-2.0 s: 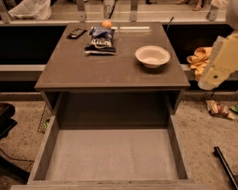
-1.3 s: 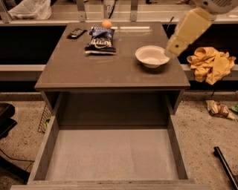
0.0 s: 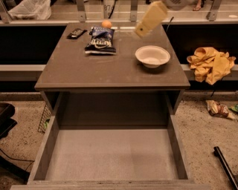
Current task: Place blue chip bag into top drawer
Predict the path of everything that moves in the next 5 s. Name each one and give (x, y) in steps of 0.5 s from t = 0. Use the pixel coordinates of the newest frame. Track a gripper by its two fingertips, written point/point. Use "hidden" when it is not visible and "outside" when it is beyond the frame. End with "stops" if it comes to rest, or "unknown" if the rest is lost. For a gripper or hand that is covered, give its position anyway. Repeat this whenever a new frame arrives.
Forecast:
robot gripper: (136, 36)/(143, 0) (109, 20)/(116, 0) (100, 20)/(106, 0) (98, 23)/(105, 4) (95, 30)/(101, 12) (92, 39)/(98, 23) (96, 49)/(101, 32) (97, 50)/(101, 36) (98, 49)/(101, 40) (98, 49)/(101, 42) (98, 49)/(101, 42)

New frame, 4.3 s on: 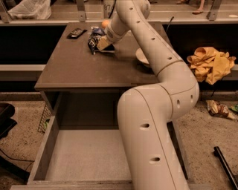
blue chip bag: (101, 40) (101, 40) (106, 27) (114, 9) (133, 10) (159, 27) (192, 59) (204, 78) (186, 95) (168, 111) (141, 125)
robot gripper: (98, 49)/(101, 42) (98, 49)/(101, 42) (103, 36)/(106, 29) (112, 19)/(114, 11) (130, 22)/(132, 12) (156, 39)/(159, 28) (190, 71)/(193, 59) (204, 93)/(207, 78) (188, 110)/(191, 93) (172, 127)/(175, 108) (146, 139)/(149, 119)

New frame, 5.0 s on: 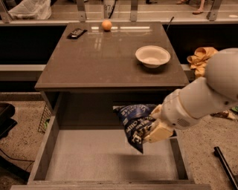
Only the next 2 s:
blue chip bag: (141, 125) (127, 128) (126, 127) (128, 130) (135, 147)
robot gripper: (146, 139)/(149, 119) (129, 140)/(132, 121) (128, 140)/(132, 120) (128, 140)/(132, 114) (129, 152)/(133, 106)

